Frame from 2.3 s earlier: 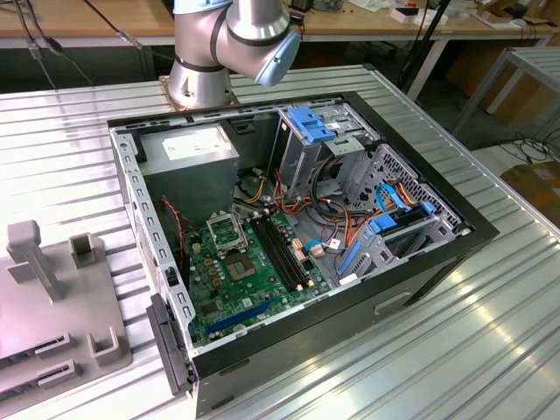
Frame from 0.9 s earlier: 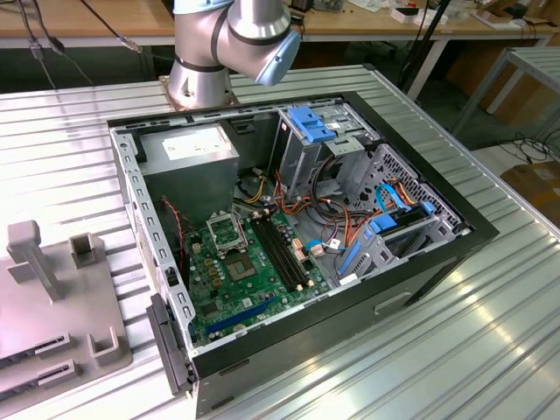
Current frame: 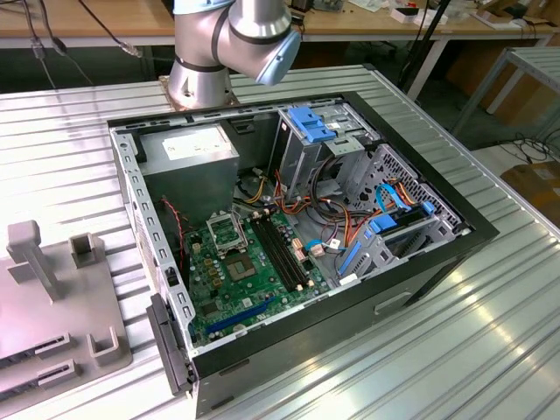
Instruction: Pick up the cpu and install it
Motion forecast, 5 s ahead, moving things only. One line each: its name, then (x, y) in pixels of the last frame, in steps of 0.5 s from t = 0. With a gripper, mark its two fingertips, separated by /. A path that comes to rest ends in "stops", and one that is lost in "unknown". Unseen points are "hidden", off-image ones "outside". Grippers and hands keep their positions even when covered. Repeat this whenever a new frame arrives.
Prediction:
gripper: outside outside outside outside outside outside outside outside outside (15, 215)/outside (30, 211)/outside

